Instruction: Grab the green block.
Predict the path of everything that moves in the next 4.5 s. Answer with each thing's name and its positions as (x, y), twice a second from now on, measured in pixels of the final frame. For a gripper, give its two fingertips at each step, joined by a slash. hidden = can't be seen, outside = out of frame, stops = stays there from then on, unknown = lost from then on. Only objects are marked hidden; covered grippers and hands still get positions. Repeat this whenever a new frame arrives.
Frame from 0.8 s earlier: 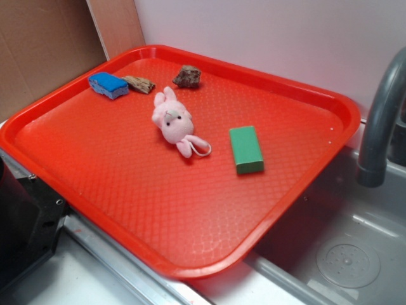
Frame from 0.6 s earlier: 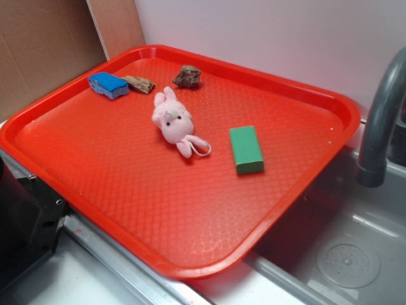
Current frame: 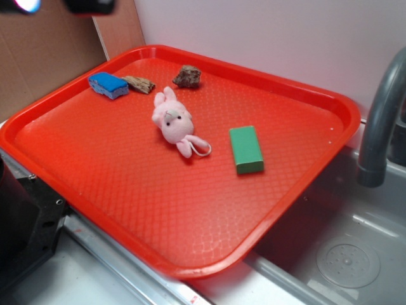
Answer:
green block: (246, 150) (246, 150) (246, 150) (246, 150) (246, 150) (245, 150) (237, 151) (234, 139) (232, 65) hidden
robot's right gripper: (42, 27)/(96, 30) (61, 40)/(123, 37) (142, 70)/(207, 65) (208, 126)/(269, 124) (209, 127)/(270, 124) (216, 169)/(272, 166) (224, 172)/(278, 171) (210, 170)/(252, 172) (223, 81)/(259, 94) outside/(204, 11)

